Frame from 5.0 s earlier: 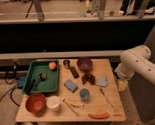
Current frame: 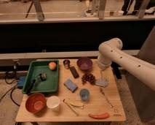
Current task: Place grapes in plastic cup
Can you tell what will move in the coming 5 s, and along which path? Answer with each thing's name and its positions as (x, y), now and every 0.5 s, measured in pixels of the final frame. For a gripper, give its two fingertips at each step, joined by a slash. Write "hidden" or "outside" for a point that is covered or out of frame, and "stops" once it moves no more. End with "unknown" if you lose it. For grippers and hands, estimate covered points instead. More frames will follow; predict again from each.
robot's right gripper: (102, 80)/(94, 65) (100, 80)/(93, 66) (99, 82)/(92, 68) (98, 83)/(92, 69) (97, 83)/(91, 70) (96, 84)/(90, 70) (95, 84)/(89, 71) (94, 85)/(89, 71) (93, 85)/(89, 72) (92, 85)/(89, 71) (91, 85)/(90, 71)

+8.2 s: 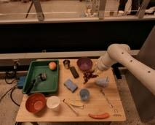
bunch of dark red grapes: (89, 76) (87, 78) (86, 80) (83, 79) (85, 78) (87, 79) (90, 82) (91, 84) (90, 85) (89, 87) (87, 88)
robot's right gripper: (92, 73)/(92, 72) (90, 75)/(90, 74) (89, 76)/(89, 75) (86, 76)/(86, 74) (89, 74)/(88, 73) (91, 76)/(90, 75) (93, 79)/(93, 78) (94, 81)/(94, 79) (94, 82)/(93, 81) (92, 84)/(91, 83) (92, 88)/(88, 81)

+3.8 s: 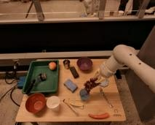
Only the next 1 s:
bunch of dark red grapes: (91, 85) (89, 86) (88, 87)
robot's right gripper: (94, 81)/(94, 80) (92, 83)/(92, 82) (91, 86)/(90, 83)

